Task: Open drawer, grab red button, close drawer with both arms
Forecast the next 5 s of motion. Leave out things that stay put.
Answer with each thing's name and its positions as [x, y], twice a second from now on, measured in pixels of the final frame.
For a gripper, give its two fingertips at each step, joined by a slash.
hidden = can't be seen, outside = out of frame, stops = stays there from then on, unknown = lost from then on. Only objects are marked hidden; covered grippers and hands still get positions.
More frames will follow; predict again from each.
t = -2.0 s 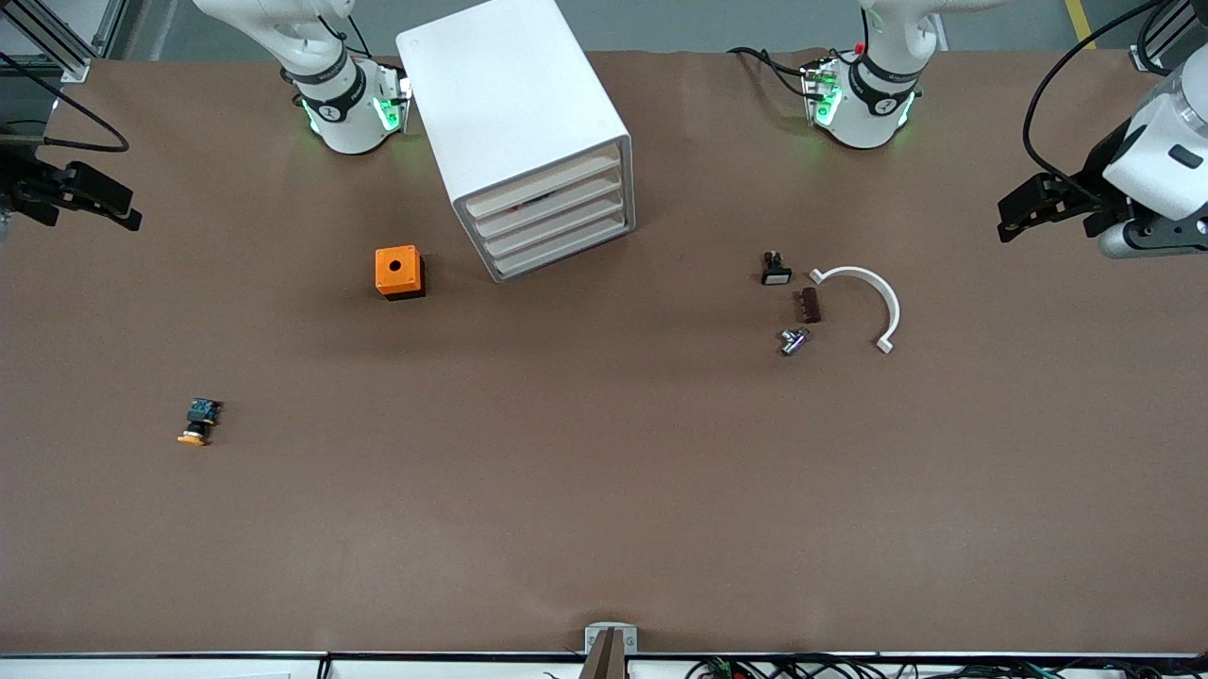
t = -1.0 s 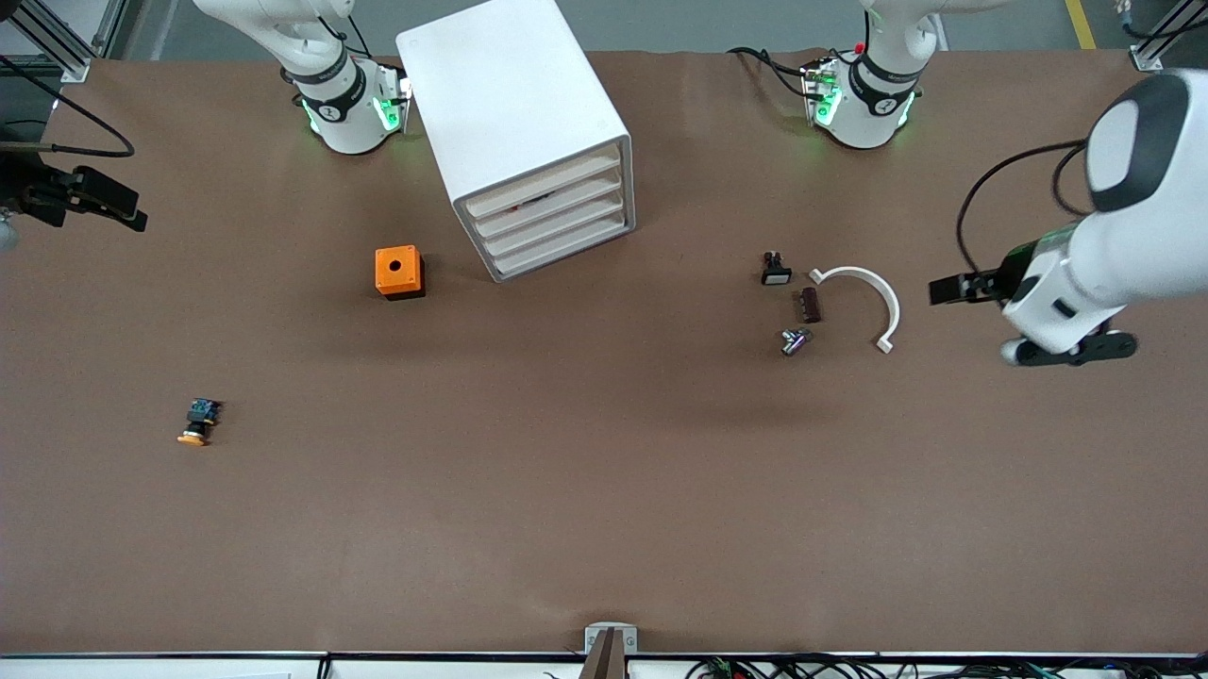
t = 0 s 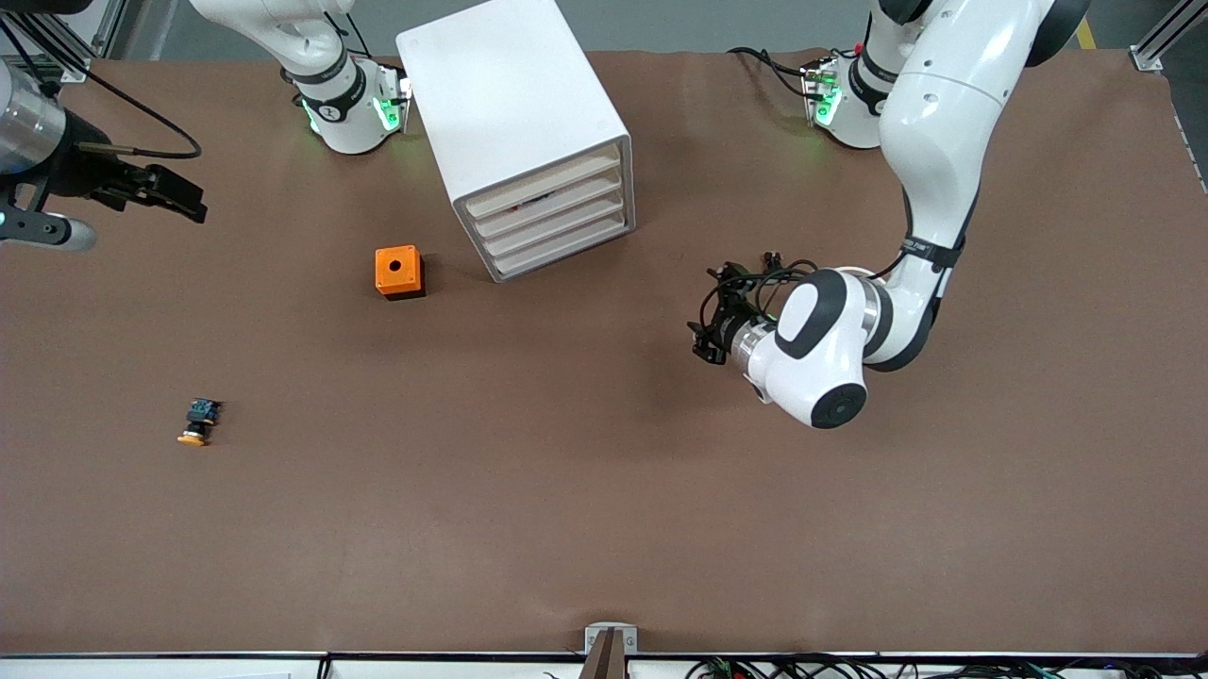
white drawer: [519, 124] [519, 124] [519, 124] [519, 124] [519, 124] [520, 128] [535, 163] [550, 198] [569, 234] [570, 243] [570, 249]
red push button: hidden hidden hidden hidden hidden hidden hidden [562, 255] [578, 276] [578, 283] [578, 289]
robot's left gripper: [690, 321]/[707, 272] [658, 288]/[663, 245] [605, 243]/[596, 209] [599, 229]/[588, 205] [578, 212]/[571, 189] [566, 201]/[564, 192] [566, 208]/[565, 203] [592, 255]/[592, 249] [615, 289]/[615, 282] [629, 316]/[630, 292] [657, 363]/[663, 313]
robot's right gripper: [130, 204]/[203, 215] [203, 189]/[273, 208] [276, 187]/[338, 209] [352, 179]/[407, 212] [392, 185]/[444, 224] [391, 185]/[442, 224] [395, 185]/[447, 224] [417, 179]/[466, 221] [493, 197]/[533, 243] [528, 245]/[565, 289] [536, 276]/[571, 319]

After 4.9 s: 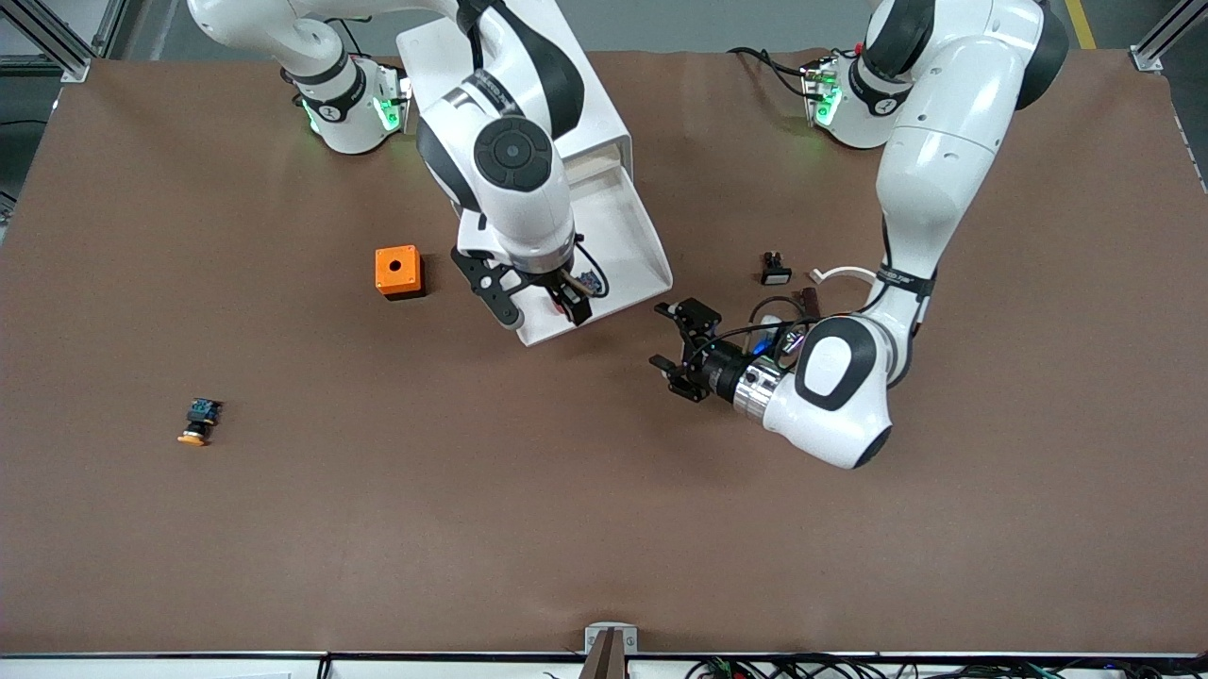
white drawer: [570, 249] [570, 249] [570, 249] [570, 249] [570, 249] [570, 249] [570, 249] [570, 248] [566, 244] [555, 217] [530, 155]
red push button: [578, 289] [578, 289] [577, 289] [574, 294] [574, 294] [533, 314] [363, 347] [226, 390] [221, 411] [228, 427] [243, 432]
robot's left gripper: [651, 356]/[656, 308] [696, 387]/[716, 334] [741, 390]/[777, 347] [758, 385]/[807, 356] [758, 381]/[811, 355] [743, 382]/[797, 358] [649, 390]/[704, 376] [626, 373]/[678, 361] [592, 345]/[641, 329] [560, 309]/[607, 292] [534, 263]/[579, 244]
robot's right gripper: [536, 269]/[572, 313] [539, 284]/[574, 328] [552, 278]/[587, 319] [560, 277]/[591, 312] [570, 284]/[587, 302] [528, 296]/[546, 315] [357, 337]/[385, 348] [214, 389]/[243, 389] [209, 412]/[236, 409] [220, 432]/[245, 429] [228, 436]/[253, 433]

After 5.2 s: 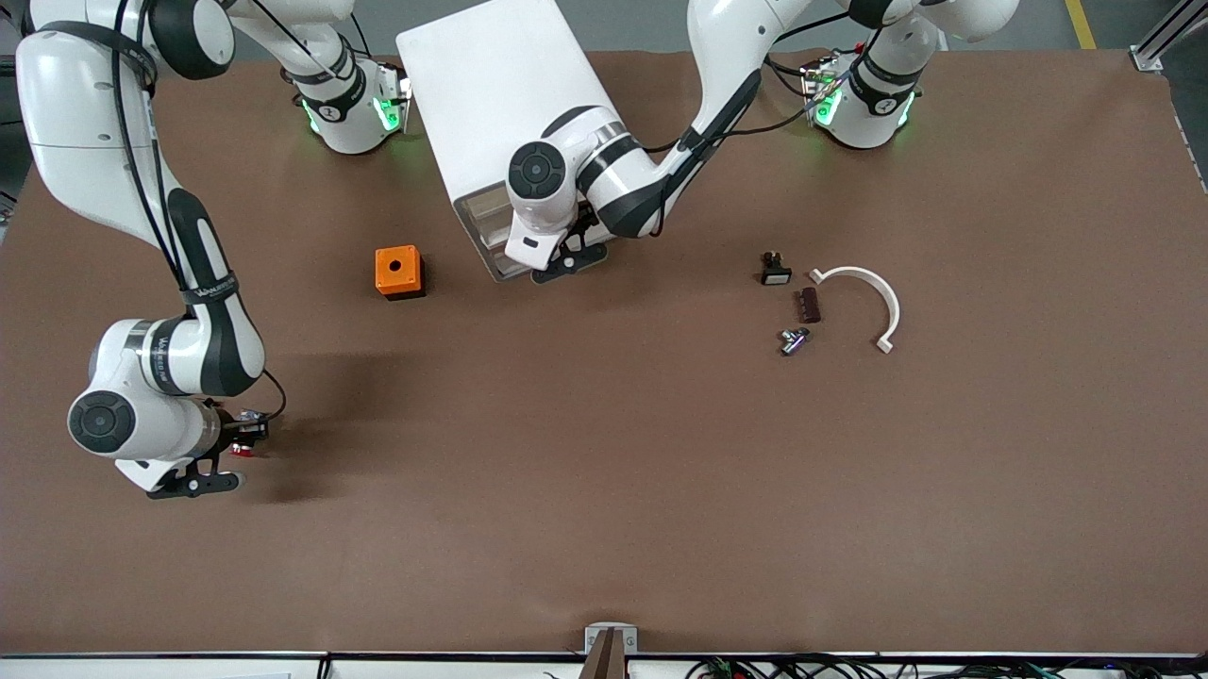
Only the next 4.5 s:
robot's left gripper: [532, 248]/[577, 230] [532, 249]/[576, 229] [570, 310]/[616, 287] [686, 367]/[739, 339] [849, 320]/[914, 293] [942, 280]/[1014, 257] [1003, 246]/[1082, 232] [1000, 224]/[1077, 213] stops
robot's right gripper: [234, 436]/[258, 433] [237, 436]/[261, 433] [230, 437]/[269, 432] [219, 435]/[273, 428] [159, 379]/[224, 373] [87, 289]/[165, 285] [52, 235]/[131, 231] [41, 240]/[120, 238] stops

